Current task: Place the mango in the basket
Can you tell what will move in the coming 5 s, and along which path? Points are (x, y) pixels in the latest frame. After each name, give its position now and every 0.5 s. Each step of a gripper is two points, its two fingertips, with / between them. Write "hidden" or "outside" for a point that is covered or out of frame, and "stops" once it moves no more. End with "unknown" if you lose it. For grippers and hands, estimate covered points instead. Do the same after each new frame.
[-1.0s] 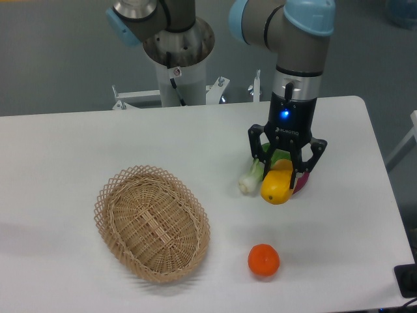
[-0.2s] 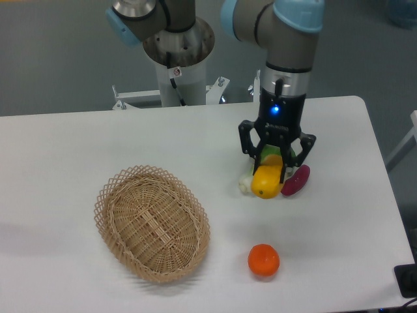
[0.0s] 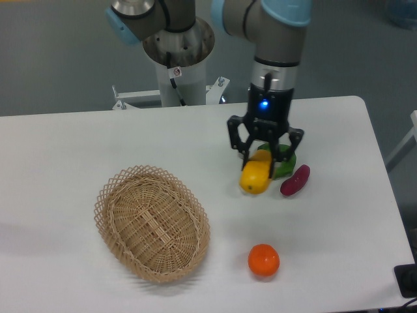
yellow mango: (257, 172) (205, 188) (170, 215) (152, 222) (149, 226) (152, 228) (153, 224) (154, 220) stops
gripper: (270, 173)/(249, 168) (216, 191)/(196, 186) (185, 217)/(166, 214) (164, 225)/(146, 221) (162, 227)/(141, 222) (169, 229)/(134, 220) (200, 228)/(161, 222) (250, 204)/(210, 195) (276, 181)/(236, 170) (286, 166)/(247, 152) (290, 158)/(253, 140)

